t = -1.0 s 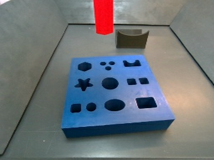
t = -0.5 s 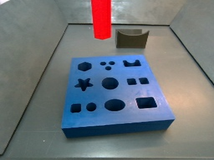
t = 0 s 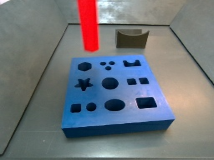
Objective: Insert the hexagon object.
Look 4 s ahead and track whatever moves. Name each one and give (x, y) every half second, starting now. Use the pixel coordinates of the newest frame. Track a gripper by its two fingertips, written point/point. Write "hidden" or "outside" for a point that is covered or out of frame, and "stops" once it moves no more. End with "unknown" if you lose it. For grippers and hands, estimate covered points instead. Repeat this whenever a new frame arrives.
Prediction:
red hexagonal peg: (88, 18) (78, 39) (79, 41) (80, 41) (78, 40) (78, 41) (82, 43) (82, 57) (82, 62)
gripper: outside (84, 26)/(67, 28) (84, 27)/(68, 29) (84, 26)/(69, 28) (84, 26)/(68, 27) (84, 27)/(68, 28) (87, 31)/(72, 32) (87, 47)/(72, 48) (87, 50)/(72, 52)

